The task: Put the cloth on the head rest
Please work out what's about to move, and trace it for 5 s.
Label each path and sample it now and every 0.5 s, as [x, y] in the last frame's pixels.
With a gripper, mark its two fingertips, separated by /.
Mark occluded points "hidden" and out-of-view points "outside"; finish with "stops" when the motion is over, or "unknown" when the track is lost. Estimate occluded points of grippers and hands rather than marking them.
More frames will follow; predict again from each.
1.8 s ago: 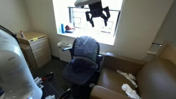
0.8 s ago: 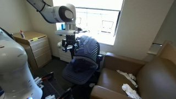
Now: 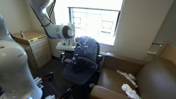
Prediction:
gripper: [74, 66]/[64, 65] [68, 66]/[60, 64] [66, 68]/[58, 64] [66, 63]/[59, 61] [68, 63]/[62, 62] [74, 63]/[69, 61] [77, 61]/[72, 59] [77, 66]/[72, 64] [77, 66]/[72, 65] [78, 64]/[75, 63] [77, 65]/[76, 65]

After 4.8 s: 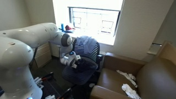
dark navy cloth: [83, 65] [83, 64] [84, 62] [84, 57] [81, 55] [77, 61] [79, 57] [81, 53] [82, 44] [83, 35] [80, 26]
light blue cloth: [87, 43] [87, 43] [87, 42] [88, 40] [89, 40] hidden hidden hidden hidden hidden hidden
gripper: [78, 65]/[75, 64] [77, 64]/[77, 64] [82, 53]/[82, 53] [85, 37]/[84, 37] [79, 38]/[78, 38] [78, 47]/[77, 47] [81, 33]/[81, 33] [81, 30]/[81, 30] [83, 14]/[83, 13] [84, 4]/[84, 4] outside

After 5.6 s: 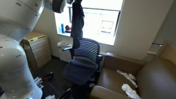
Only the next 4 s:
dark navy cloth: [77, 25] [73, 23] [76, 21] [88, 24] [94, 31] [96, 33] [95, 32] [88, 31] [88, 48]
gripper: outside outside outside outside [99, 4]/[98, 3] [107, 14]/[107, 14] [97, 3]/[97, 3] outside outside

